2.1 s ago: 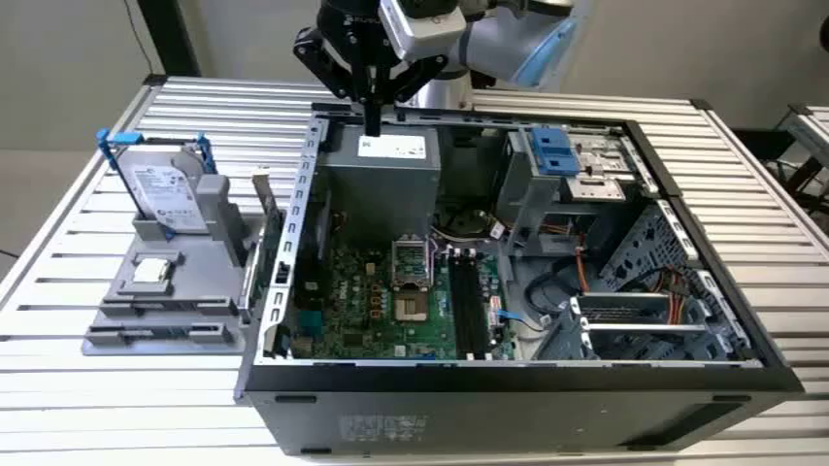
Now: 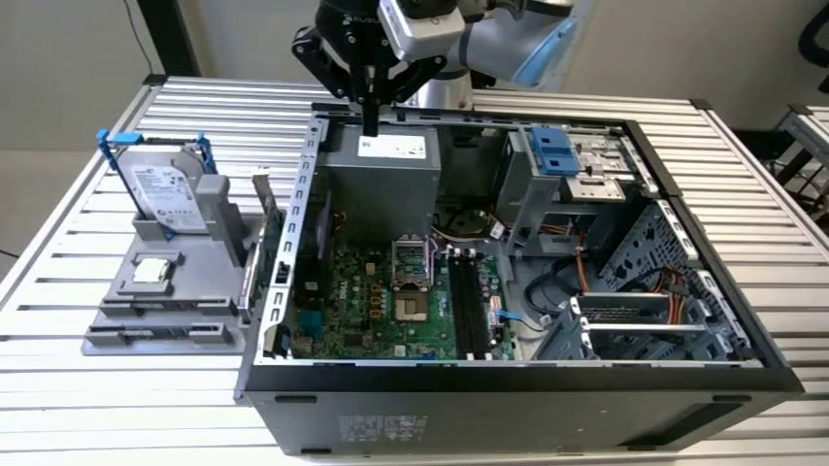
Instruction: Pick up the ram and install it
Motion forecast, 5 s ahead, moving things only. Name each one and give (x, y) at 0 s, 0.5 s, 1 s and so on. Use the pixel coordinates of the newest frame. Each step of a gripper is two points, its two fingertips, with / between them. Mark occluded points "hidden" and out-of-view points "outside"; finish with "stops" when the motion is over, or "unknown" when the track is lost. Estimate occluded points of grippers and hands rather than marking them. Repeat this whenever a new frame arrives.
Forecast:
black robot gripper: (367, 135)/(373, 135) (364, 135)/(371, 135) (362, 135)/(368, 135) (357, 135)/(363, 135) (347, 135)/(353, 135) (337, 135)/(344, 135) (329, 135)/(335, 135) (322, 134)/(328, 134) (315, 134)/(321, 134) (308, 134)/(314, 134) (301, 133)/(307, 133)

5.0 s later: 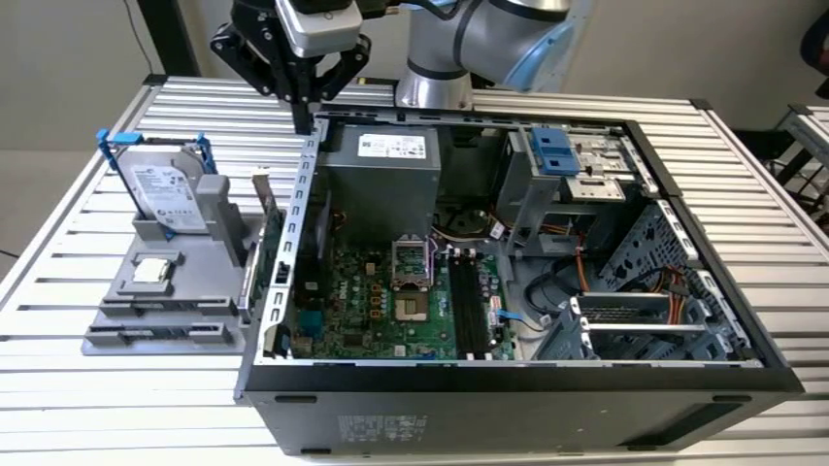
black robot gripper: (301, 133)/(307, 133) (291, 133)/(297, 133) (281, 133)/(289, 133) (273, 132)/(281, 132) (266, 132)/(273, 132) (258, 132)/(266, 132) (251, 131)/(259, 131) (243, 131)/(251, 131) (236, 131)/(244, 131) (228, 131)/(235, 131) (219, 131)/(227, 131)

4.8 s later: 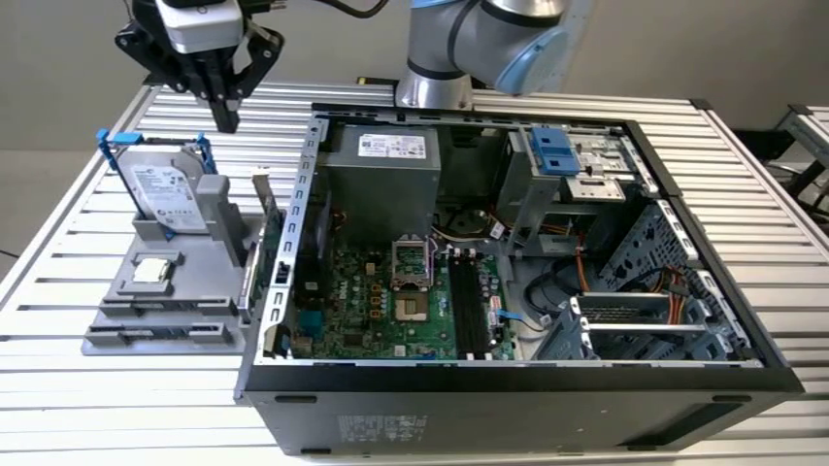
black robot gripper: (223, 131)/(231, 131) (215, 131)/(222, 131) (206, 131)/(214, 131) (198, 131)/(206, 131) (190, 131)/(198, 131) (180, 130)/(188, 130) (171, 129)/(179, 129) (162, 129)/(170, 129) (154, 129)/(162, 129) (145, 129)/(153, 129) (136, 129)/(144, 129)

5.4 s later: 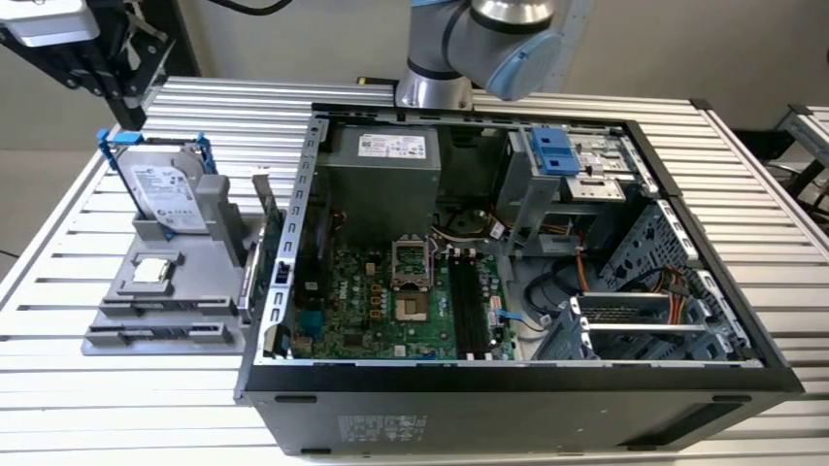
black robot gripper: (128, 128)/(136, 128) (119, 128)/(127, 128) (110, 128)/(118, 128) (101, 128)/(109, 128) (96, 129)/(104, 129) (95, 129)/(103, 129) (93, 132)/(101, 132) (92, 135)/(99, 135) (90, 139)/(98, 139) (88, 143)/(95, 143) (85, 146)/(93, 146)

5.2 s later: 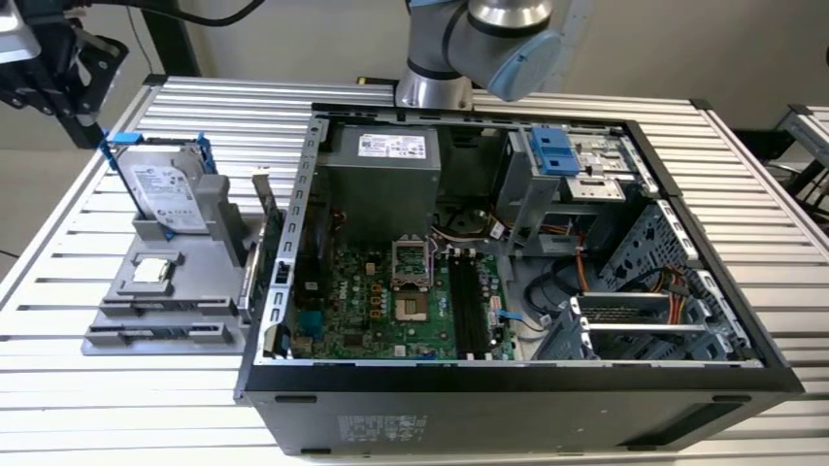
black robot gripper: (84, 148)/(92, 148) (83, 150)/(91, 150) (82, 152)/(90, 152) (81, 154)/(88, 154) (80, 156)/(87, 156) (78, 158)/(86, 158) (76, 162)/(84, 162) (73, 167)/(80, 167) (70, 171)/(78, 171) (68, 175)/(75, 175) (65, 179)/(73, 179)

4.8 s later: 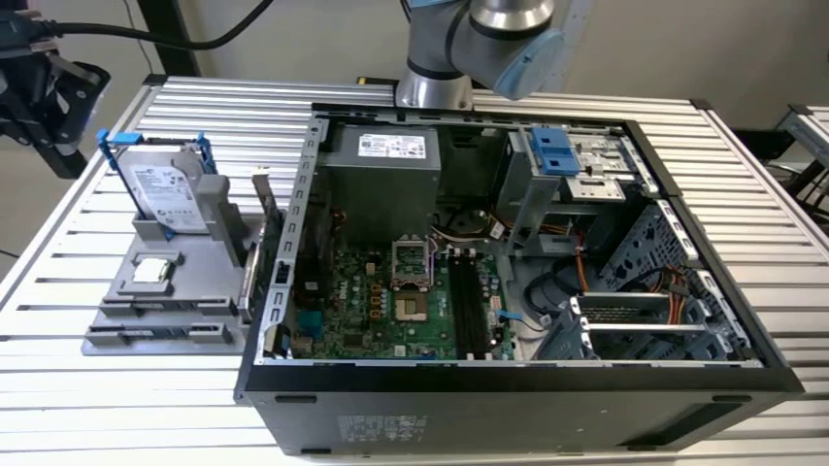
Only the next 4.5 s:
black robot gripper: (66, 177)/(74, 177) (64, 180)/(72, 180) (62, 183)/(70, 183) (60, 186)/(68, 186) (59, 189)/(67, 189) (58, 192)/(66, 192) (57, 194)/(65, 194) (57, 198)/(65, 198) stops

